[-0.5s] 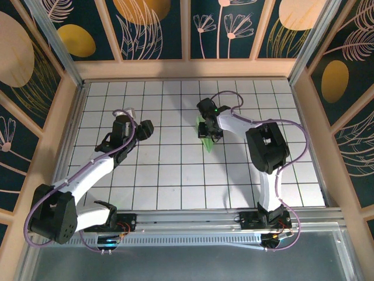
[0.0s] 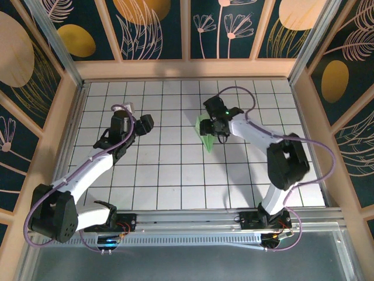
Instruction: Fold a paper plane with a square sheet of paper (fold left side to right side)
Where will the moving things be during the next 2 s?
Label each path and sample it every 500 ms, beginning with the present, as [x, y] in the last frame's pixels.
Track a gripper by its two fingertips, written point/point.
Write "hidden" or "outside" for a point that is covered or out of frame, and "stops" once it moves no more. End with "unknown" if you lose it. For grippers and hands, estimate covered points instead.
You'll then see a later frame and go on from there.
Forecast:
robot's left gripper: [135, 122]/[148, 118] [108, 121]/[129, 114] [100, 130]/[121, 125] stops
robot's right gripper: [205, 131]/[219, 131] [241, 121]/[261, 126] [250, 130]/[270, 134] [253, 130]/[273, 133] [254, 125]/[274, 128]

